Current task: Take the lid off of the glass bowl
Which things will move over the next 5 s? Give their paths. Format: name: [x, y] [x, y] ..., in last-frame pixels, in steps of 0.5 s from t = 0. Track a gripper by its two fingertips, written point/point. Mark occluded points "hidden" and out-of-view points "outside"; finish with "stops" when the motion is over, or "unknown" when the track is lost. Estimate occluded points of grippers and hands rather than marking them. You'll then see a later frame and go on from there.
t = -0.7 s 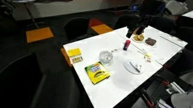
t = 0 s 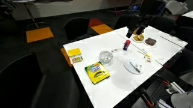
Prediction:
gripper: [137, 33]/[129, 36] [139, 31]/[132, 35] [129, 33]/[125, 37] [125, 36]/[121, 41] [124, 36]/[120, 41] [119, 38]/[114, 41] [111, 41]/[106, 45] [110, 45]/[103, 49] [109, 47]/[103, 50] [110, 49]/[104, 52] [110, 49]/[104, 53]

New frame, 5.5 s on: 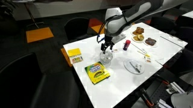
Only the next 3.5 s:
clear glass lid: [106, 56] [106, 56] [105, 56] [105, 55] [110, 50] [119, 47] [120, 49] [119, 51]
gripper: [110, 50]/[104, 53] [109, 52]/[104, 54] [106, 52]/[105, 53] [106, 52]/[105, 52] [111, 47]/[110, 47] [120, 44]/[119, 44] [122, 45]/[120, 46] [123, 46]/[119, 46]

